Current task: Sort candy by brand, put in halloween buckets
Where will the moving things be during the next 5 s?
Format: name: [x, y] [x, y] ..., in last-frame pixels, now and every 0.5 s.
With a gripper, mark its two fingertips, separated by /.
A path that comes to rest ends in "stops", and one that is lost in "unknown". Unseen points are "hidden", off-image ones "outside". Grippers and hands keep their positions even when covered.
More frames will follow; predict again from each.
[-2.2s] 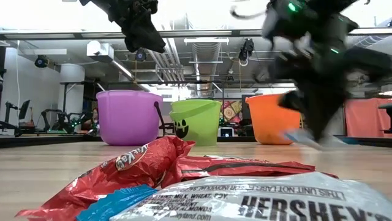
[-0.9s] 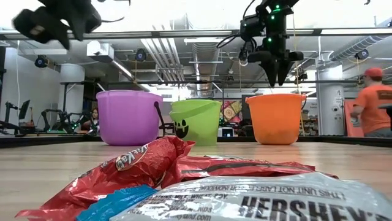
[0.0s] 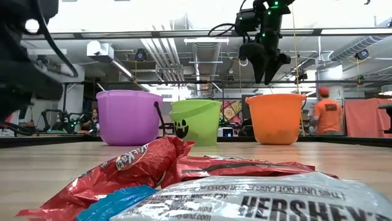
robot's left gripper: outside outside [32, 111]/[33, 111] [134, 48]/[134, 48] [127, 98]/[128, 98] [137, 84]/[143, 81] [147, 32]/[147, 26] [152, 26]/[151, 19] [153, 28]/[153, 23] [158, 25]/[158, 20] [159, 24]/[159, 19]
robot's right gripper: [259, 84]/[267, 85] [257, 83]/[264, 84] [257, 82]/[264, 84] [263, 71]/[270, 74] [269, 47]/[276, 53] [285, 5]/[292, 20] outside outside outside outside outside

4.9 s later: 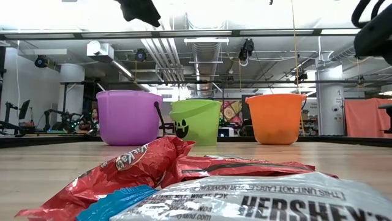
red KitKat bar: hidden hidden hidden [241, 50] [213, 69] hidden hidden hidden hidden hidden hidden
white and blue Hershey's bar: [236, 161] [236, 161] [236, 161] [236, 161] [236, 161] [236, 161] [236, 161] [236, 161] [236, 161] [236, 161] [246, 153]
robot's left gripper: [158, 25]/[158, 19] [160, 24]/[160, 18] [160, 24]/[160, 19] [139, 31]/[136, 20] [121, 33]/[125, 17] [137, 10]/outside [175, 23]/[174, 9] [197, 89]/[189, 87] [223, 133]/[198, 134] [237, 166]/[211, 172] [227, 150]/[222, 150]
robot's right gripper: outside outside outside [235, 53]/[237, 55] [209, 70]/[210, 71] [187, 88]/[193, 91] [240, 52]/[242, 60] [276, 16]/[278, 30] [276, 34]/[282, 46] stops

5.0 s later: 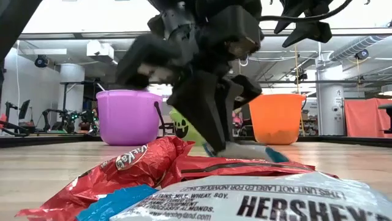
white and blue Hershey's bar: [246, 153] [244, 52] [235, 2] [236, 0] hidden [245, 23] hidden hidden hidden hidden hidden
robot's left gripper: [227, 150]/[222, 150] [229, 49]/[228, 49] outside outside outside [227, 26]/[227, 9] [206, 51]/[208, 33] [111, 64]/[107, 41] [99, 141]/[112, 112] [114, 154]/[140, 139] [104, 180]/[126, 172]
robot's right gripper: [276, 34]/[283, 46] [282, 46]/[288, 57] outside outside outside [258, 38]/[258, 38] [278, 87]/[279, 87] [278, 92]/[286, 94] [271, 83]/[278, 86] [269, 79]/[274, 83] [268, 79]/[274, 83]

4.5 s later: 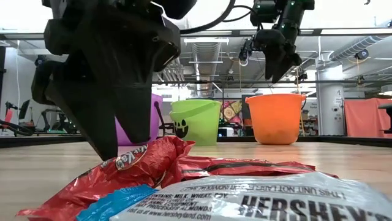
orange candy in clear wrapper: hidden hidden [117, 141] [127, 100] [130, 78] hidden hidden hidden hidden hidden hidden
red KitKat bar: [245, 171] [245, 171] [245, 171] [245, 171] [245, 171] [245, 171] [245, 171] [245, 171] [239, 156] [225, 116] [211, 77]
robot's left gripper: [114, 154]/[140, 139] [104, 180]/[126, 172] [107, 176]/[108, 176] [136, 60]/[137, 60] [133, 54]/[133, 54] [124, 84]/[124, 84] [123, 86]/[126, 85] [137, 64]/[140, 61] [138, 63]/[141, 60] [138, 63]/[141, 61] [134, 61]/[137, 58]
robot's right gripper: [269, 79]/[274, 83] [268, 79]/[274, 83] [268, 79]/[274, 83] [270, 79]/[275, 83] [269, 78]/[274, 82] [270, 68]/[278, 75] [296, 2]/[284, 26] [339, 58]/[290, 84] [334, 188]/[282, 176] [290, 180]/[280, 178] [259, 87]/[258, 88]

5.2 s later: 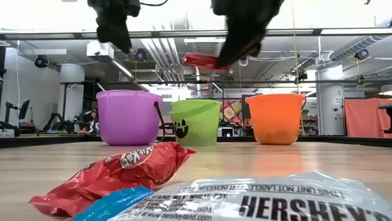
red KitKat bar: [206, 61] [202, 82] hidden hidden hidden hidden hidden hidden hidden hidden hidden
red KitKat bar: [114, 179] [114, 179] [114, 179] [114, 179] [114, 179] [114, 179] [135, 118] [168, 56] [192, 76] hidden hidden
robot's left gripper: [129, 54]/[130, 50] [105, 35]/[105, 25] [103, 28]/[107, 15] [108, 78]/[125, 54] [153, 129]/[184, 108] [140, 173]/[179, 164] [160, 153]/[162, 153] [187, 51]/[188, 50] [198, 75]/[198, 75] [195, 89]/[201, 88] [190, 57]/[195, 54]
robot's right gripper: [222, 67]/[222, 67] [208, 84]/[209, 84] [213, 88]/[220, 92] [225, 54]/[230, 61] [228, 51]/[231, 57] [230, 57]/[233, 63] [233, 59]/[236, 65] [257, 31]/[261, 41] [261, 29]/[266, 40] [267, 30]/[275, 41] [380, 13]/[391, 30]

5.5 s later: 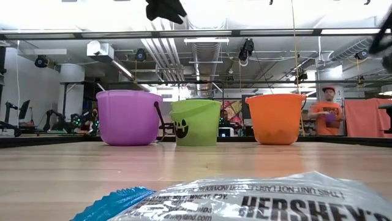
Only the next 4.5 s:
red KitKat bar: hidden hidden [225, 54] [210, 71] hidden hidden hidden hidden hidden hidden
white and blue Hershey's bar: [248, 205] [248, 205] [248, 205] [248, 205] [248, 205] [248, 205] [248, 205] [248, 205] [254, 188] [153, 130]
robot's left gripper: [182, 23]/[185, 17] [136, 11]/outside [115, 27]/[98, 3] [113, 21]/outside [115, 23]/outside [174, 22]/outside [196, 76]/[166, 33] [206, 167]/[160, 176] [187, 216]/outside [126, 148]/[123, 148]
robot's right gripper: outside outside [282, 78]/[283, 78] [204, 56]/[205, 57] [194, 77]/[200, 81] [229, 33]/[232, 42] [243, 21]/[246, 30] [250, 40]/[252, 48] [251, 42]/[253, 50] [254, 40]/[256, 48]

